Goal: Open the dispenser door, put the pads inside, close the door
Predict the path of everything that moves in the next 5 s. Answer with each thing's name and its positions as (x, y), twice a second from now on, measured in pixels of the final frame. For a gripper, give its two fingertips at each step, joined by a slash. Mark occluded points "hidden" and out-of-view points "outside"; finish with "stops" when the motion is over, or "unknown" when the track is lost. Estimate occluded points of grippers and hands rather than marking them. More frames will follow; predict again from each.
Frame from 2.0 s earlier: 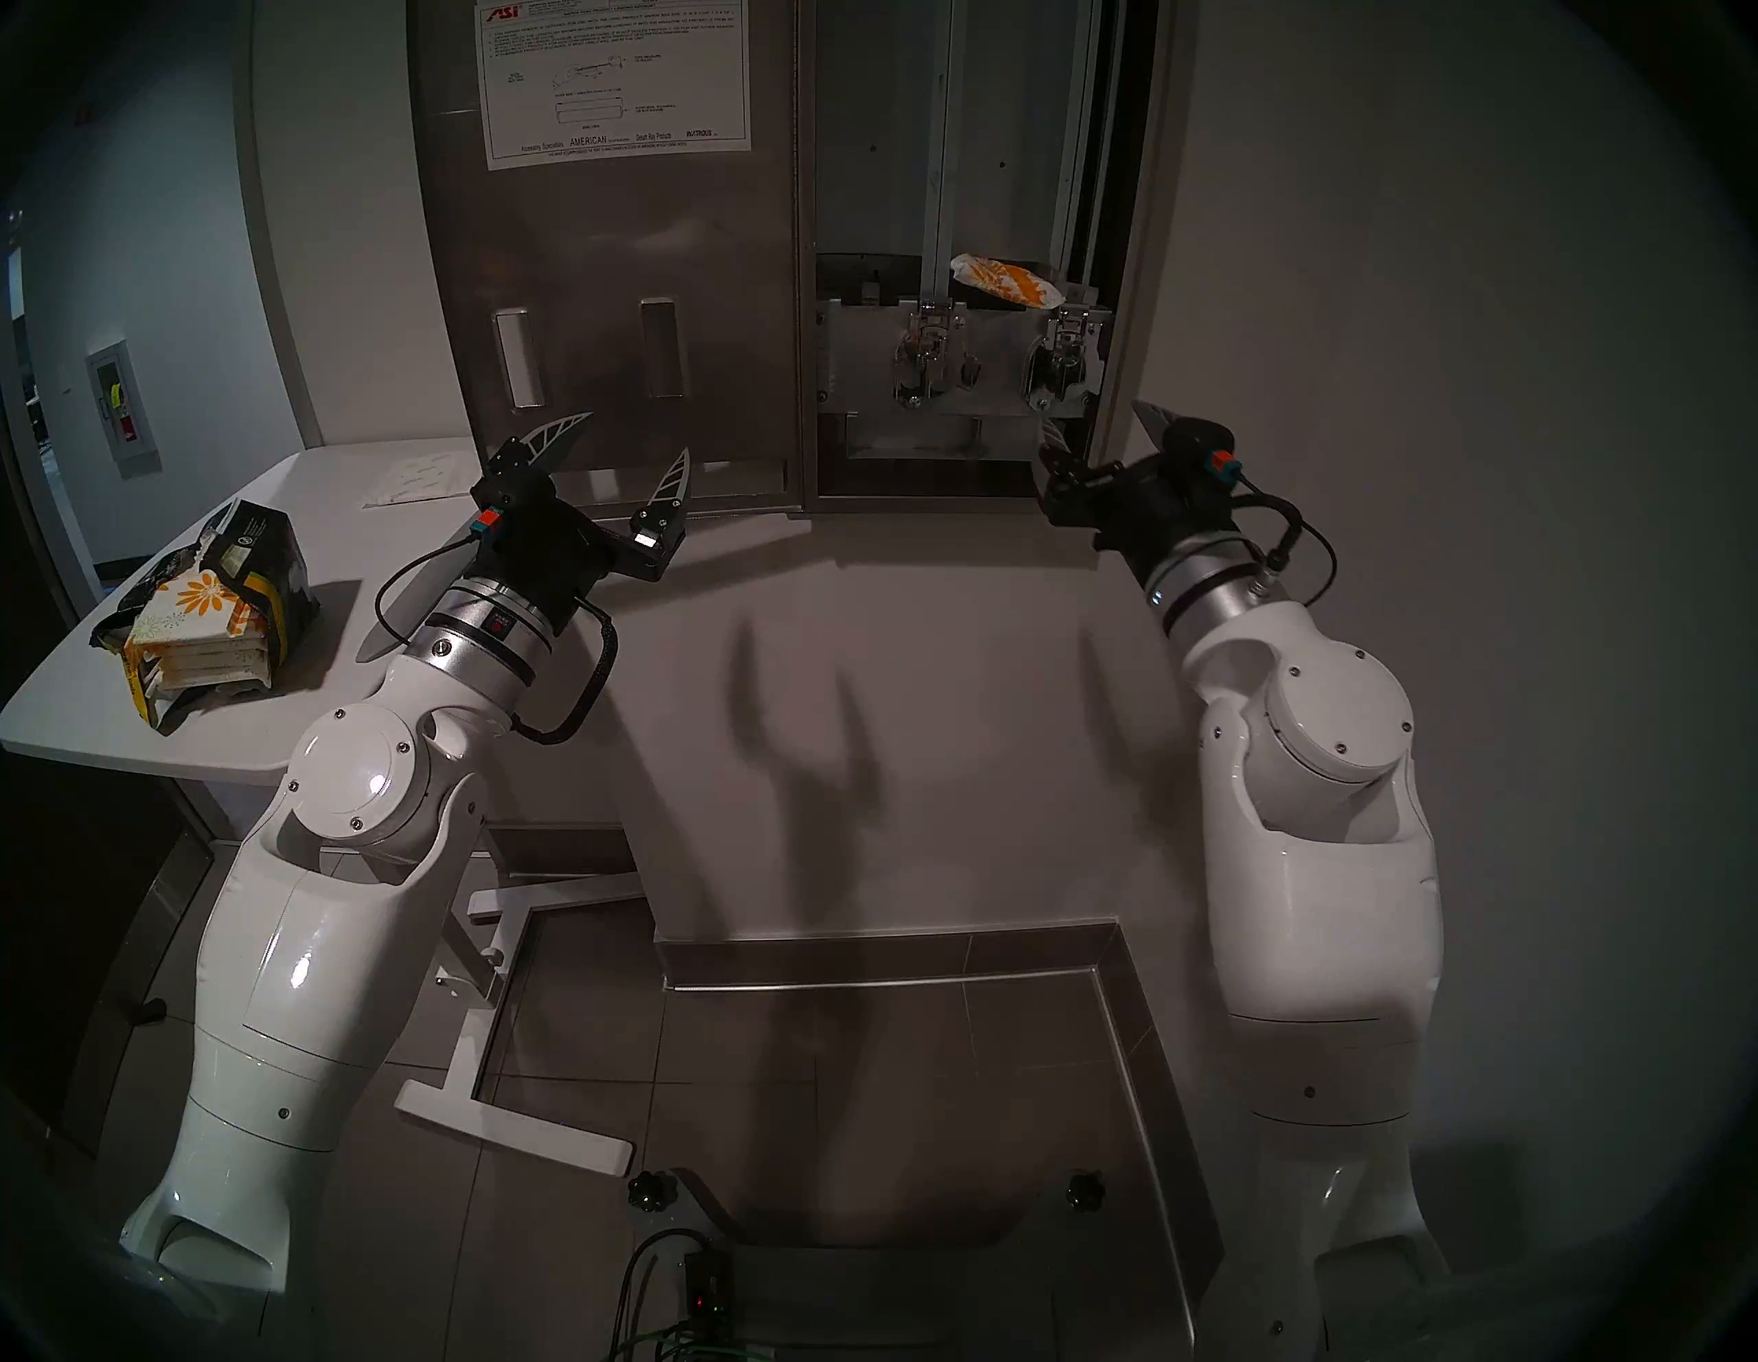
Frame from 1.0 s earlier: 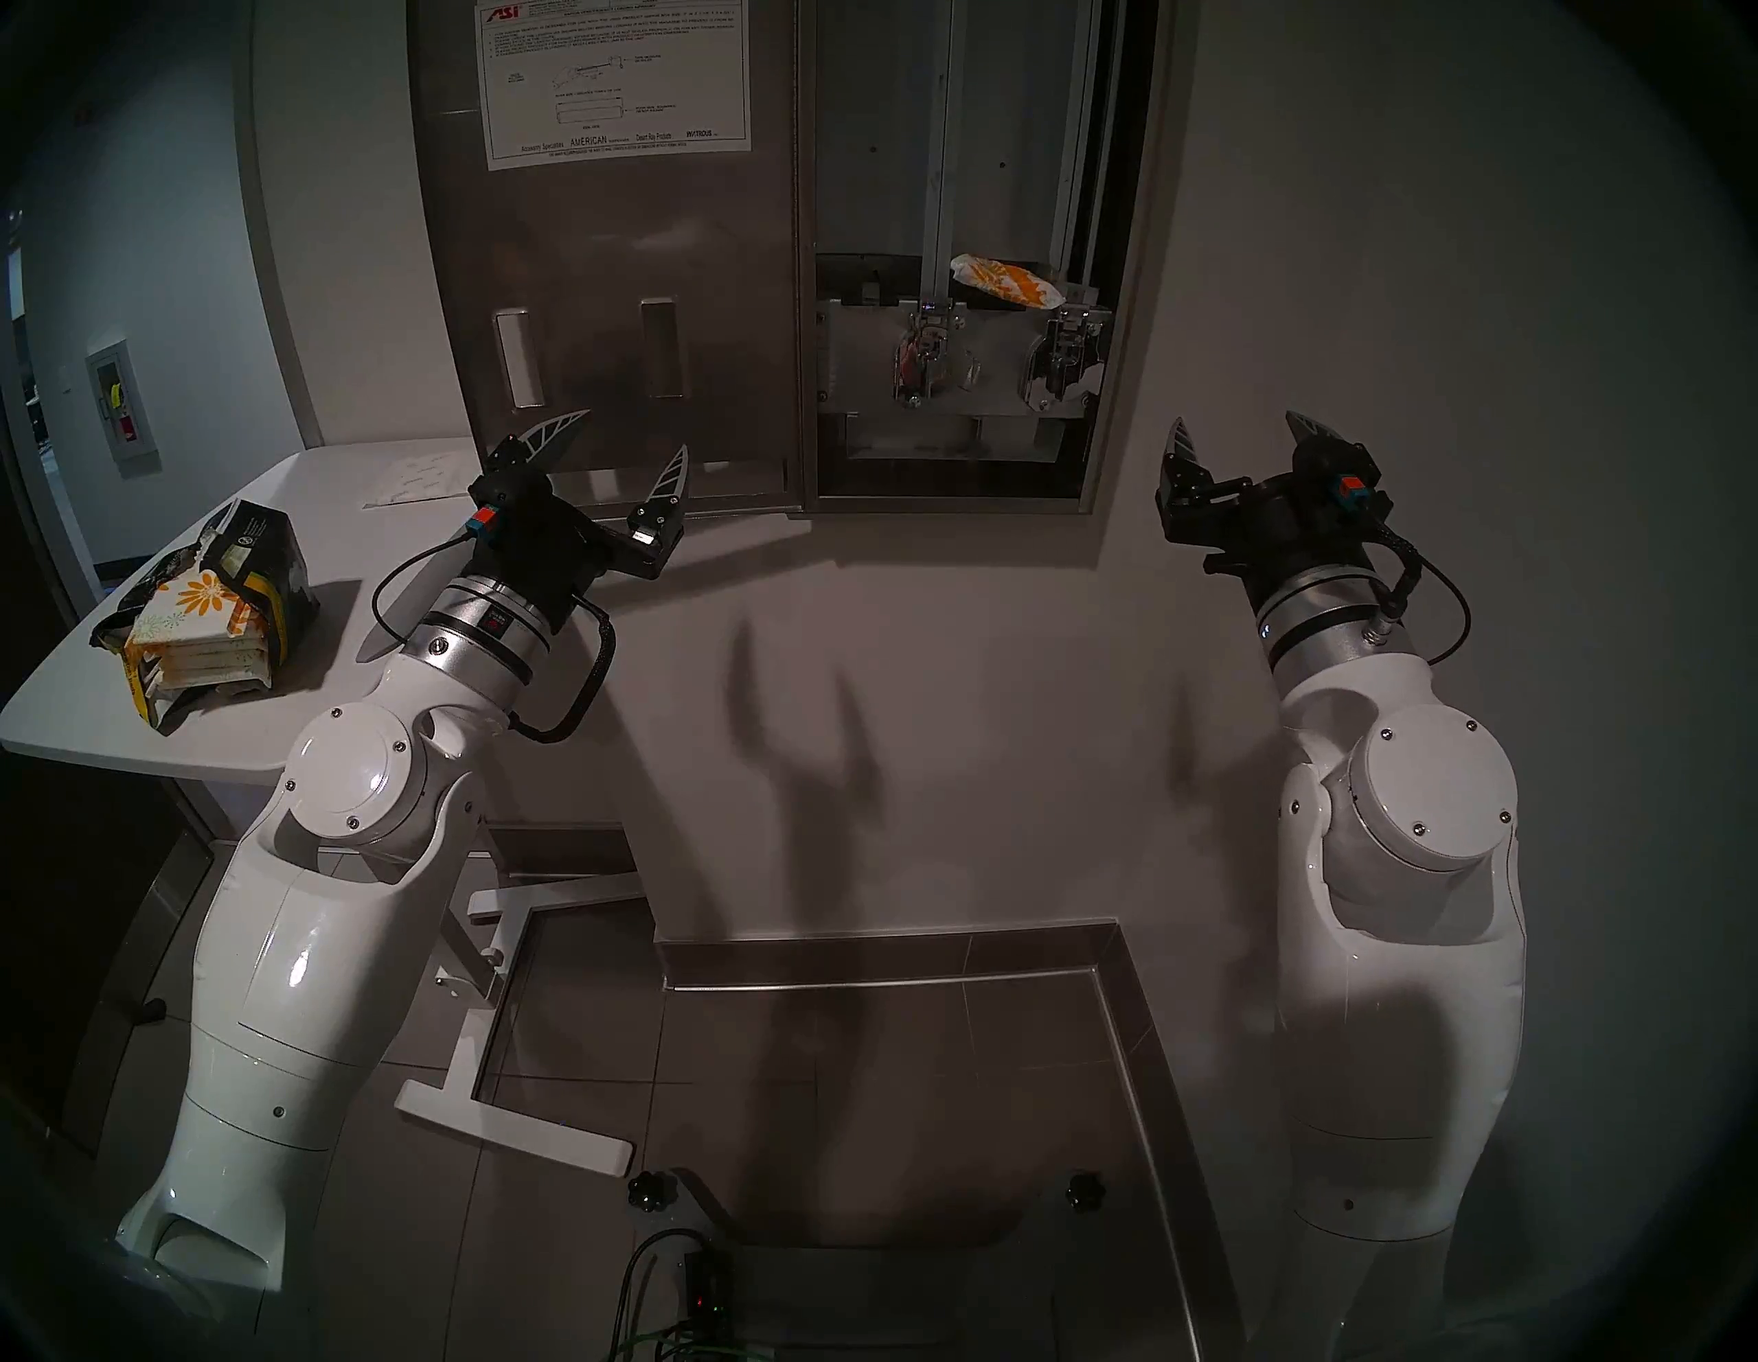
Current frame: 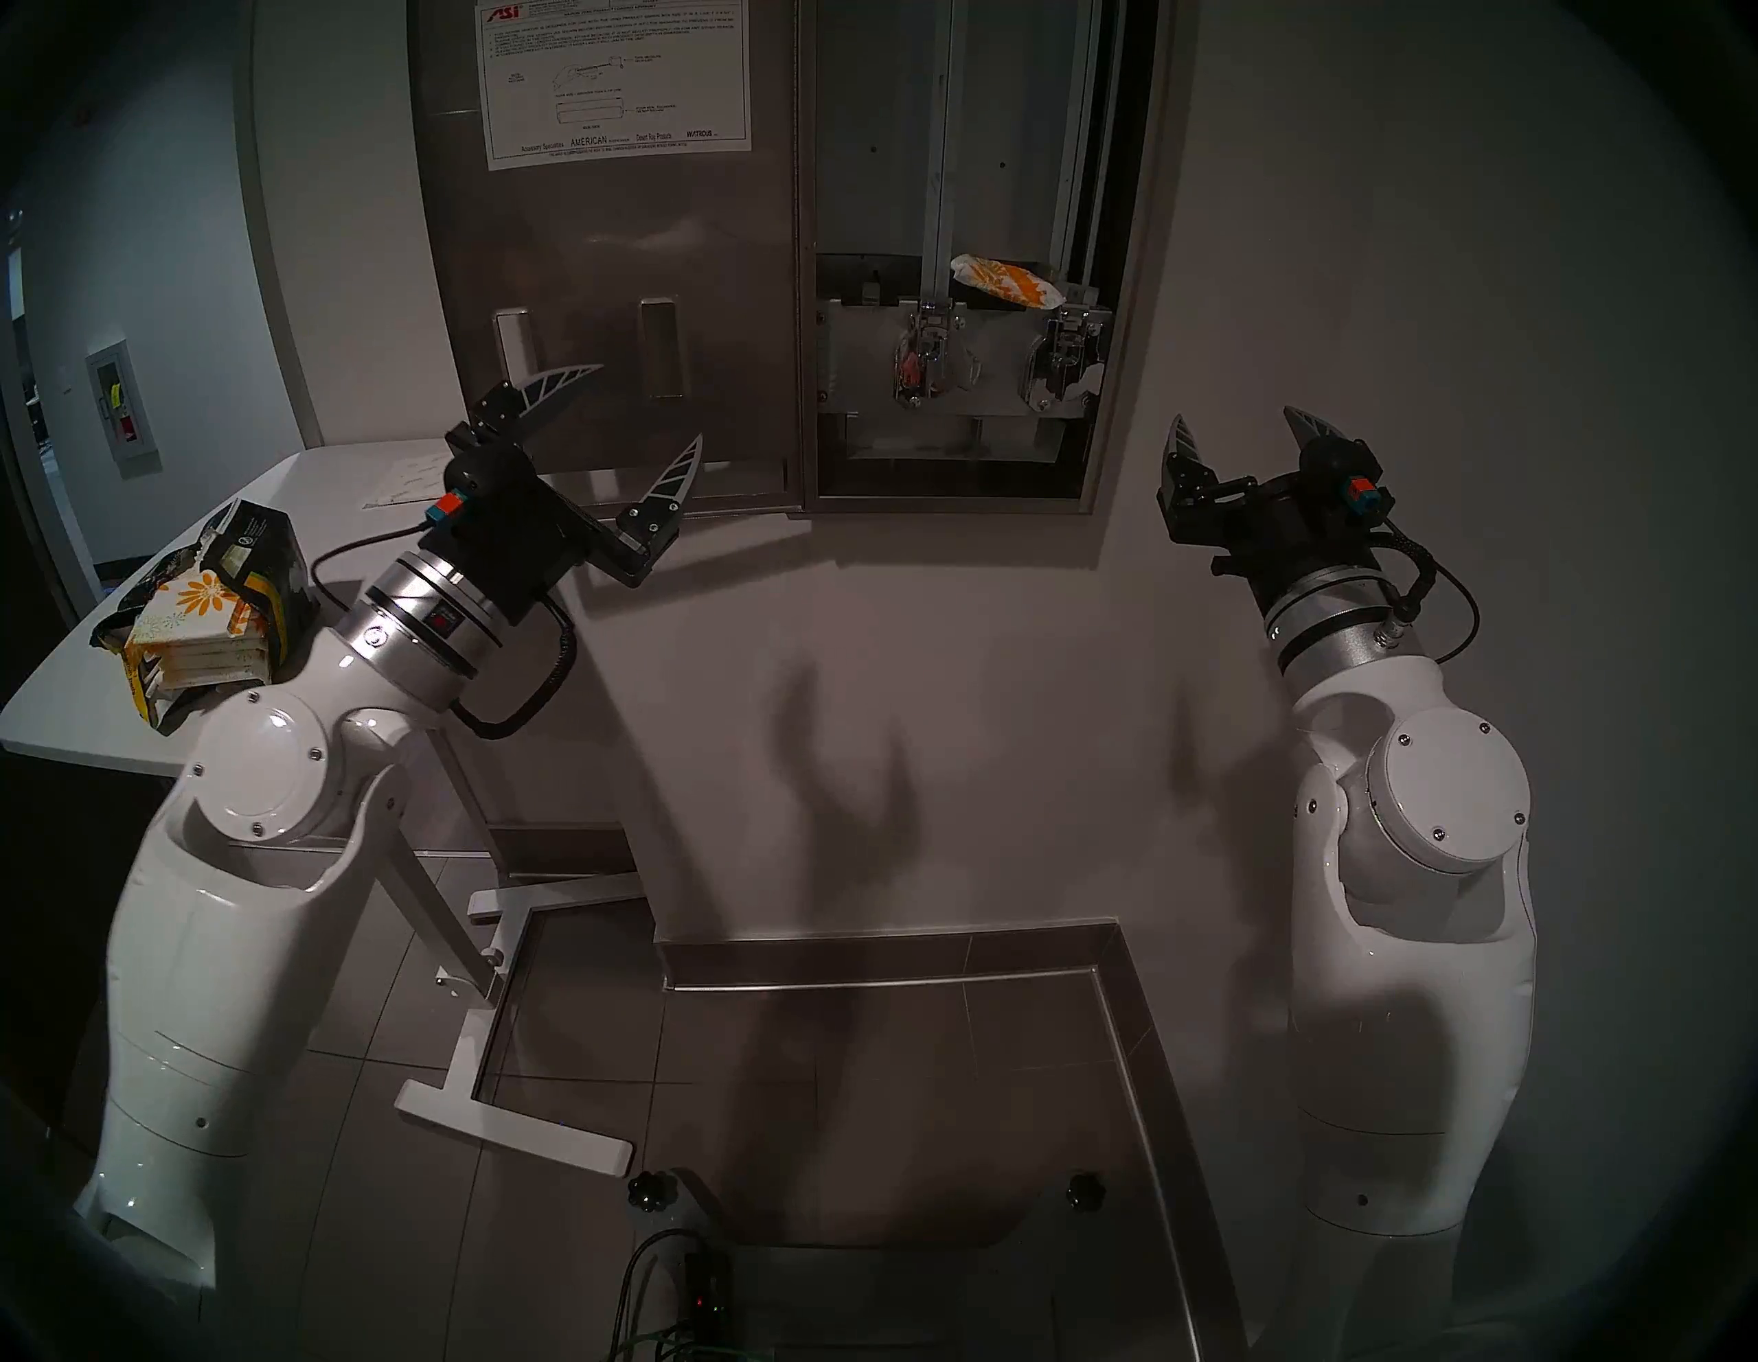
robot's left gripper: (563, 402)/(659, 472) (503, 389)/(589, 493) (442, 400)/(513, 525) (385, 504)/(437, 638) (270, 500)/(322, 642) (194, 511)/(236, 650) (162, 560)/(196, 688) (144, 558)/(170, 686) (132, 570)/(153, 694) (124, 576)/(146, 695) (131, 559)/(152, 676)

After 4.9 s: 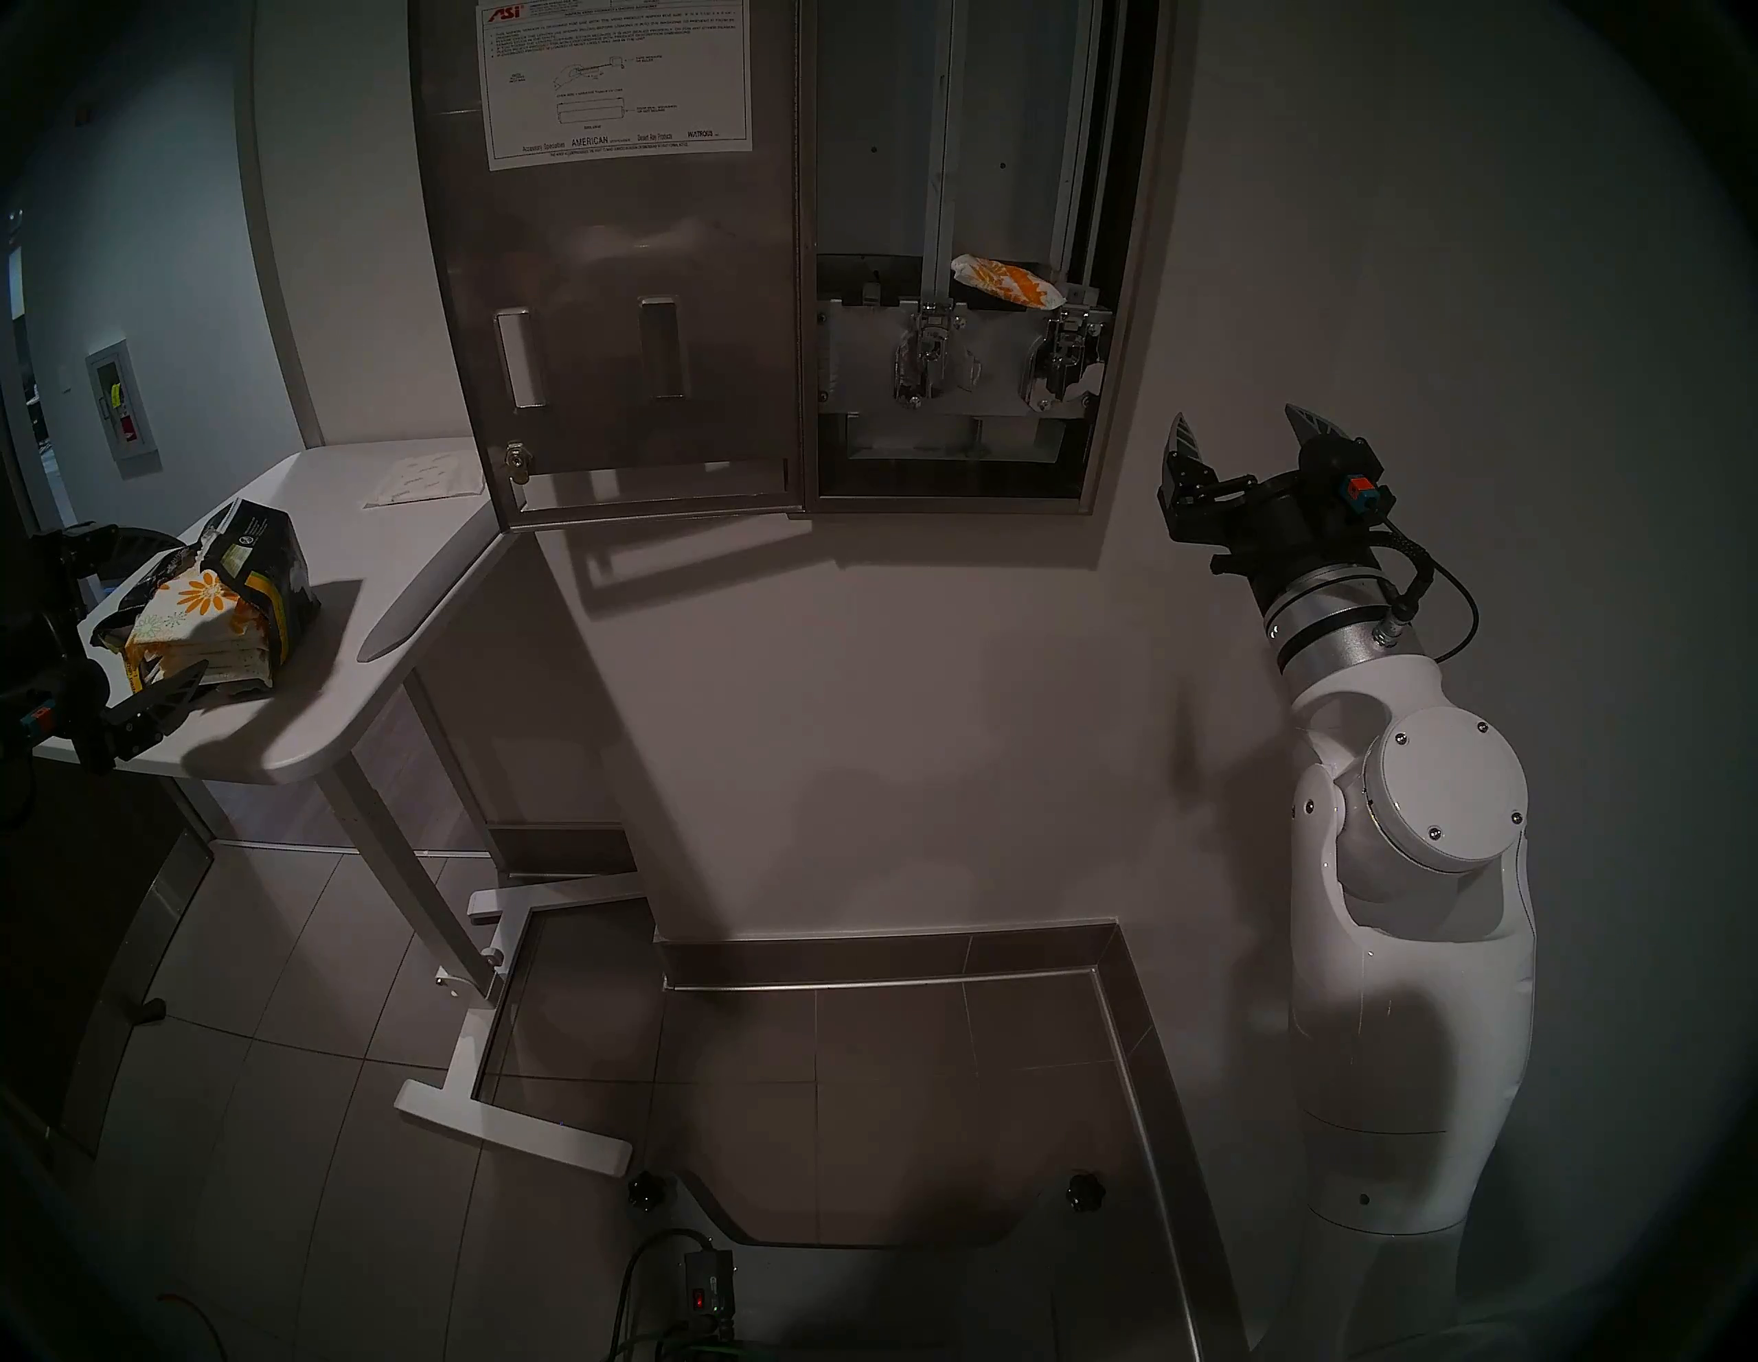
robot's left gripper: (131, 562)/(152, 679) (130, 552)/(149, 669) (129, 547)/(149, 664) (128, 545)/(149, 662) (129, 545)/(149, 662) (136, 570)/(154, 686) (139, 544)/(159, 654) (140, 532)/(160, 643) (125, 526)/(141, 633) (122, 531)/(137, 637) (124, 557)/(137, 642)

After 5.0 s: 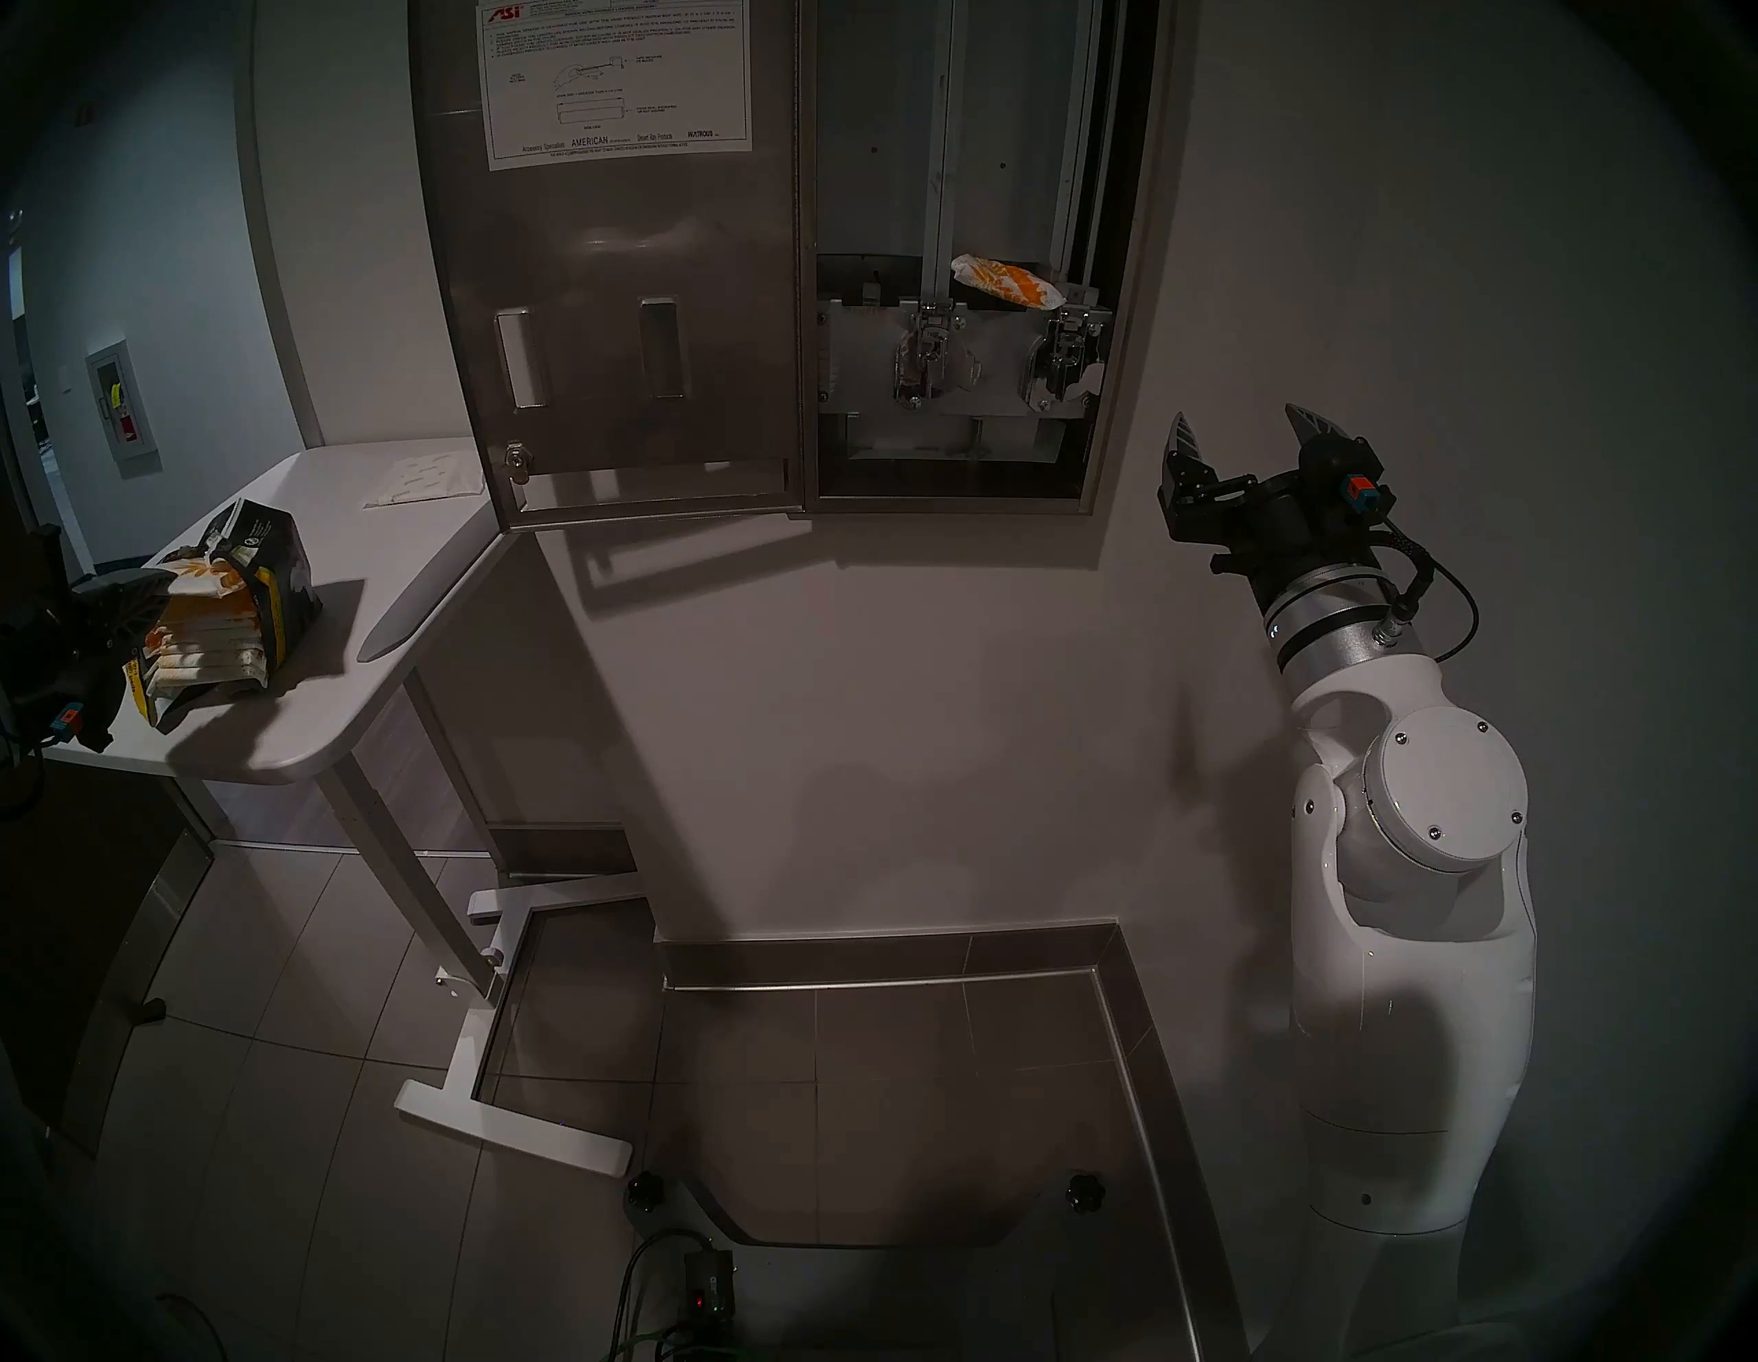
white pad with orange flowers: (211, 577) (209, 593) (228, 623) (245, 621) (267, 568) (267, 510) (273, 476) (276, 465) (272, 432) (300, 361) (443, 315)
robot's left gripper: (124, 557)/(137, 642) (132, 630)/(133, 634) (136, 673)/(137, 678) (147, 671)/(149, 676) (150, 601)/(151, 607) (157, 523)/(160, 529) (158, 495)/(160, 500) (157, 493)/(159, 498) (152, 459)/(154, 464) (171, 378)/(172, 383) (290, 317)/(292, 324)

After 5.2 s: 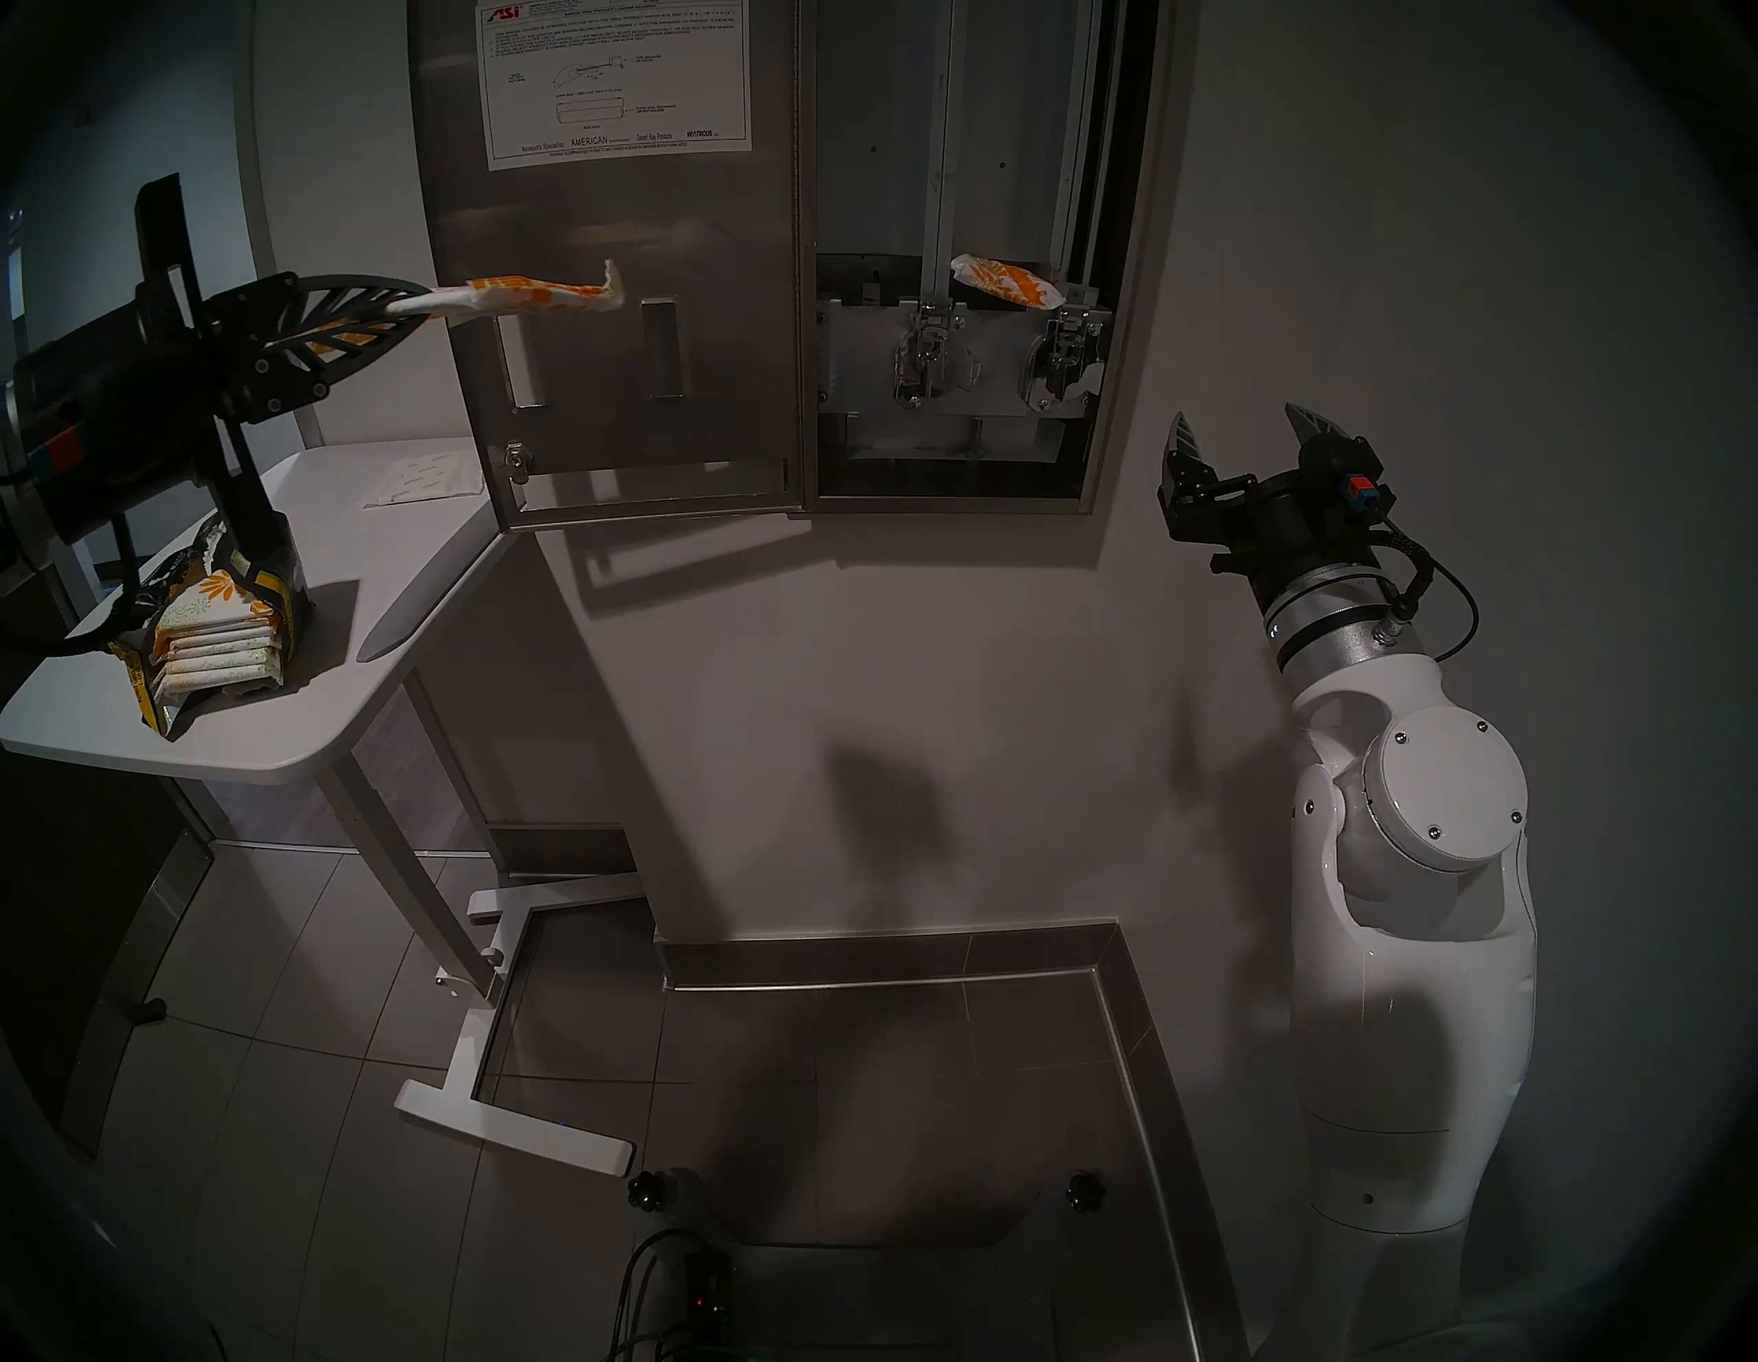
white pad with orange flowers: (500, 297) (541, 332) (594, 368) (646, 405) (702, 417) (760, 424) (789, 427) (776, 425) stops
robot's left gripper: (334, 315)/(337, 322) (361, 353)/(364, 361) (406, 453)/(408, 459) (498, 439)/(500, 445) (563, 469)/(563, 474) (657, 464)/(656, 468) (701, 438)/(701, 443) (669, 432)/(669, 436) stops
robot's right gripper: (1309, 442)/(1202, 451) (1309, 442)/(1202, 451) (1309, 442)/(1202, 450) (1309, 442)/(1202, 450) (1309, 442)/(1202, 450) (1309, 442)/(1202, 450) (1305, 441)/(1198, 450) (1235, 415)/(1129, 455) (1198, 402)/(1098, 467) (1131, 396)/(1046, 491) (1072, 365)/(999, 484)

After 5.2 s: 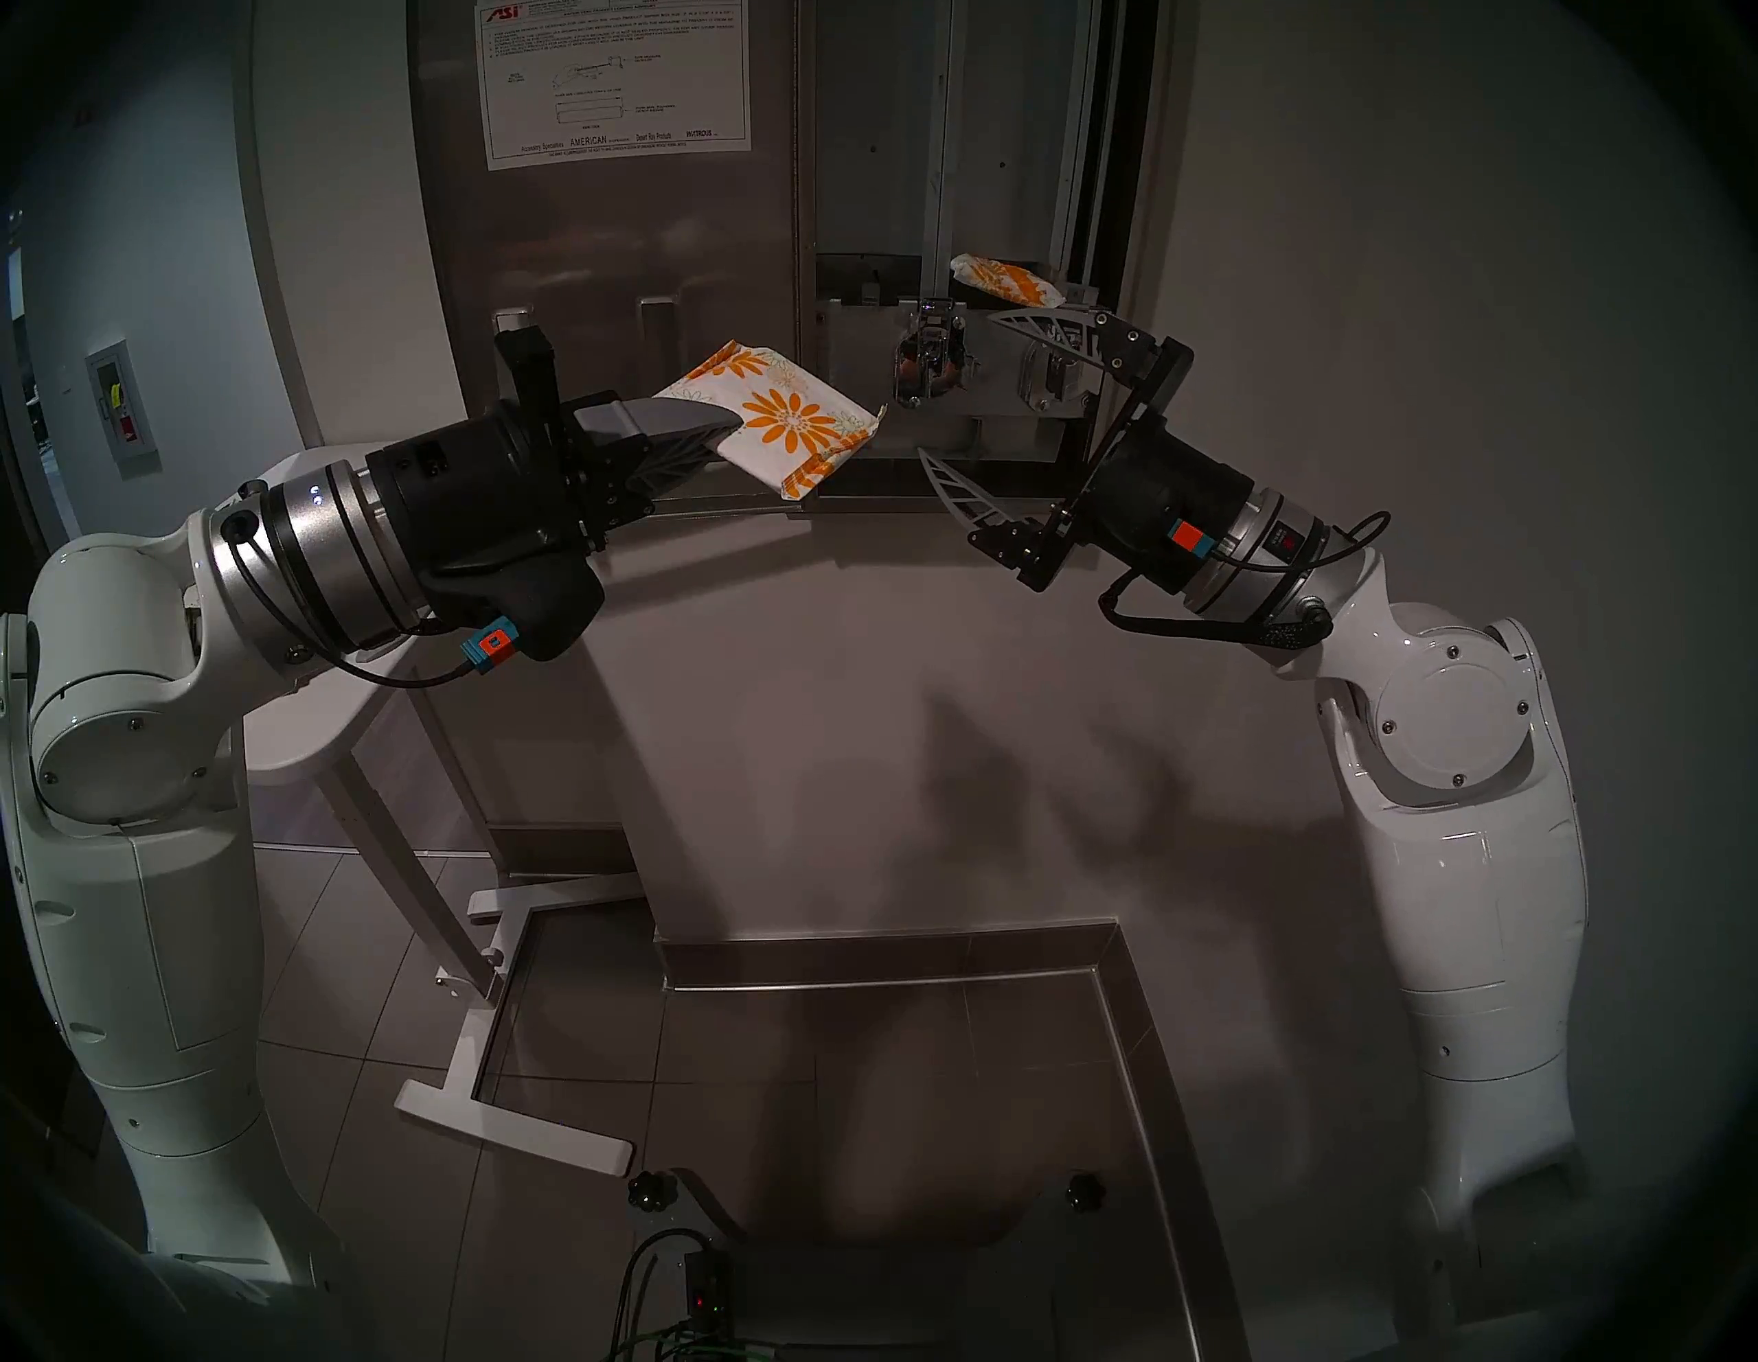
robot's right gripper: (1053, 355)/(982, 480) (982, 353)/(920, 489) (927, 366)/(877, 503) (899, 359)/(854, 488) (902, 322)/(853, 451) (908, 314)/(859, 446) (905, 359)/(863, 493) (905, 356)/(864, 492) (893, 362)/(856, 490) (874, 417)/(864, 450) (872, 439)/(871, 442)

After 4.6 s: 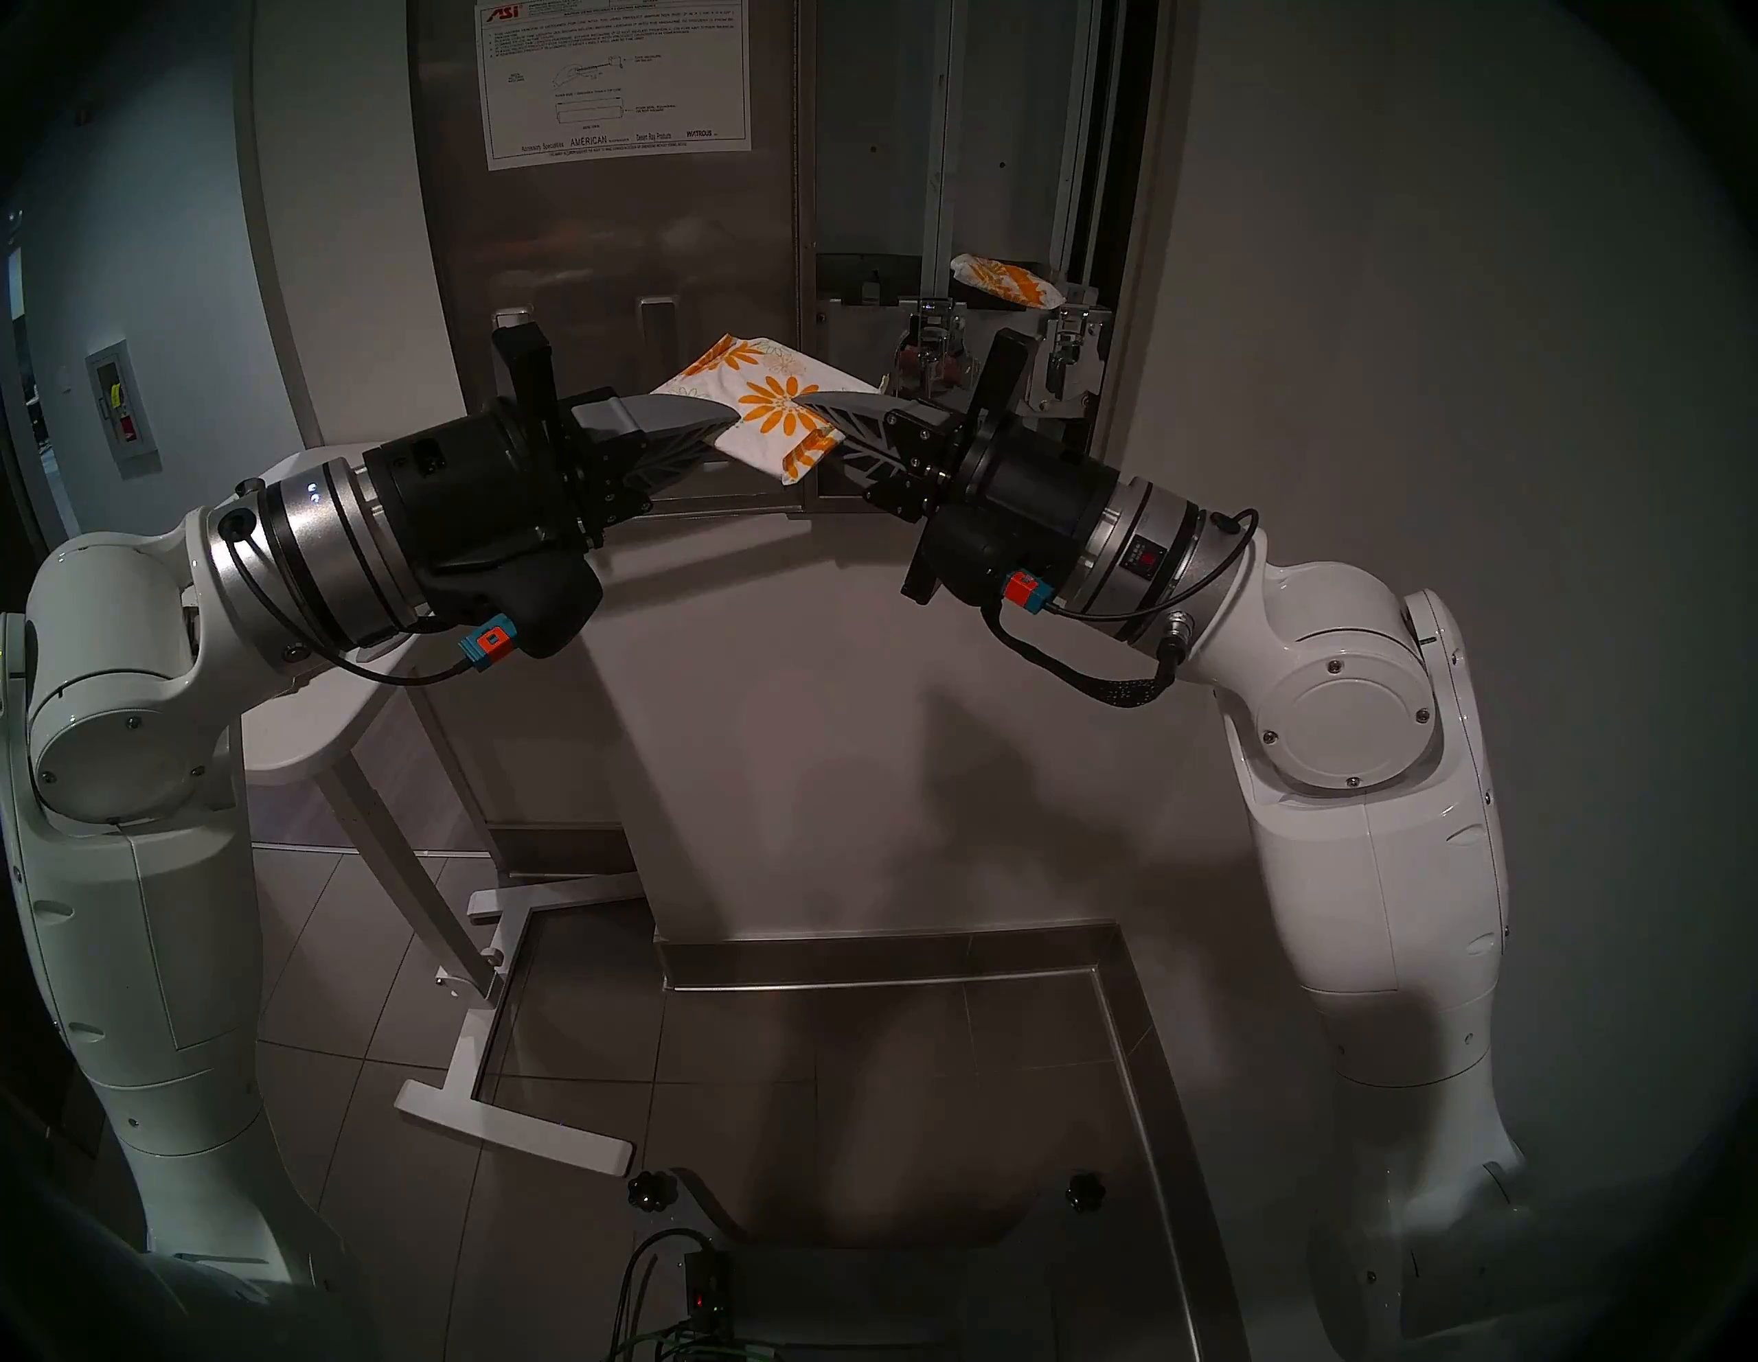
white pad with orange flowers: (766, 406) (772, 412) (786, 420) (824, 395) (881, 350) (941, 312) (981, 287) (1006, 269) (1021, 256) (1018, 245) (1014, 236)
robot's left gripper: (666, 438)/(666, 443) (668, 440)/(668, 444) (659, 387)/(661, 506) (526, 307)/(572, 451) (411, 340)/(494, 484) (375, 471)/(473, 603) (349, 543)/(454, 669) (344, 564)/(452, 688) stops
robot's right gripper: (873, 420)/(865, 449) (872, 441)/(871, 444) (892, 450)/(890, 453) (922, 432)/(921, 435) (970, 388)/(969, 391) (1020, 356)/(1018, 359) (1043, 333)/(1041, 335) (1066, 313)/(1063, 316) (1072, 300)/(1070, 302) (1058, 285)/(1056, 288) (1048, 276)/(1047, 278)

